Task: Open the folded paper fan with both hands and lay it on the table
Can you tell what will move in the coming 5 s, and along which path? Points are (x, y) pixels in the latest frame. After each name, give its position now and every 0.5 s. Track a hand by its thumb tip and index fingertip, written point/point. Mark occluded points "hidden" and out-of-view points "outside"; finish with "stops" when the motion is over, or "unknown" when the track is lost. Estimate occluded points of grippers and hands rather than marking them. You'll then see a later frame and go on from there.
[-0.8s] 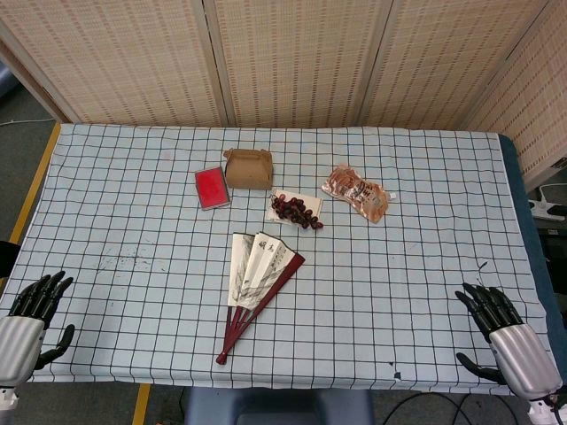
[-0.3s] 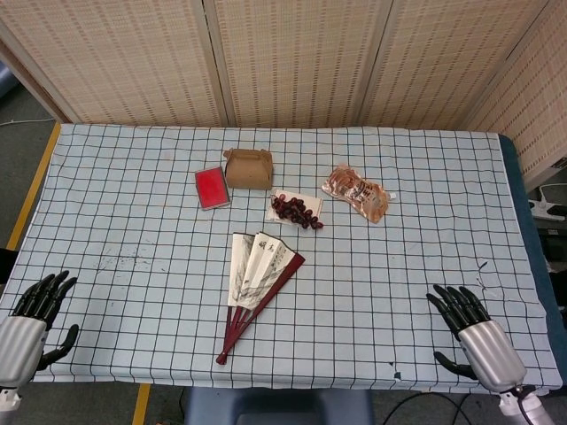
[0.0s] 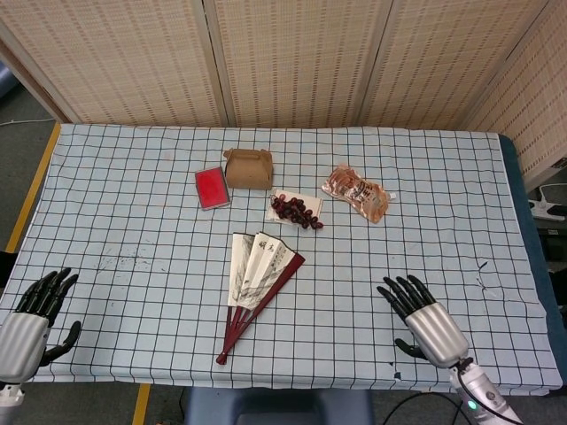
paper folding fan with dark red ribs: (256, 282) (256, 282) (256, 282) (256, 284) (245, 284) (226, 276) (205, 266) (193, 270) (189, 272) (189, 263) (196, 251)
left robot hand: (78, 323)/(77, 276) (67, 311)/(61, 265) (62, 308)/(55, 262) (62, 309)/(55, 262) (68, 310)/(65, 266) (102, 317)/(96, 269) (153, 314)/(150, 266) (174, 294)/(165, 261) (175, 282)/(172, 263) (165, 273)/(162, 260) (144, 267)/(142, 256)
right robot hand: (397, 341)/(378, 289) (320, 317)/(301, 283) (283, 305)/(268, 279) (270, 303)/(260, 281) (256, 298)/(252, 275) (239, 286)/(238, 270) (224, 278)/(224, 265) (214, 279)/(215, 267) (211, 282)/(212, 271) (217, 276)/(218, 265) (235, 264)/(236, 253)

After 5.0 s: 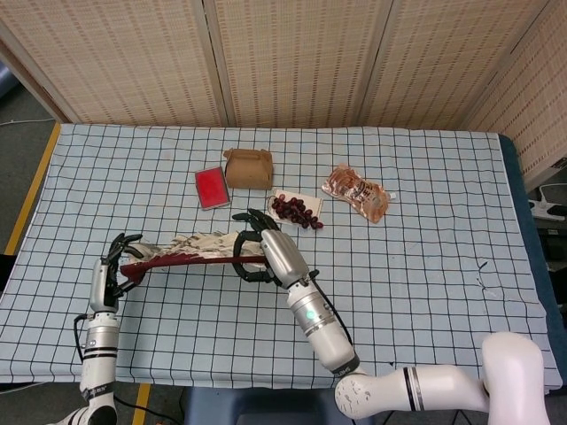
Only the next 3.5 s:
paper folding fan with dark red ribs: (196, 251) (203, 254) (209, 260) (216, 279) (227, 294) (241, 289) (225, 274) (214, 280)
left robot hand: (144, 267)/(142, 256) (137, 263)/(133, 253) (132, 263)/(127, 250) (137, 277)/(134, 249) (150, 300)/(139, 255) (151, 306)/(142, 263) (122, 305)/(115, 264) (91, 315)/(95, 274)
right robot hand: (235, 264)/(236, 253) (253, 261)/(255, 251) (271, 263)/(273, 254) (285, 291)/(286, 280) (307, 321)/(305, 307) (328, 324)/(314, 301) (360, 312)/(337, 277) (383, 309)/(363, 269)

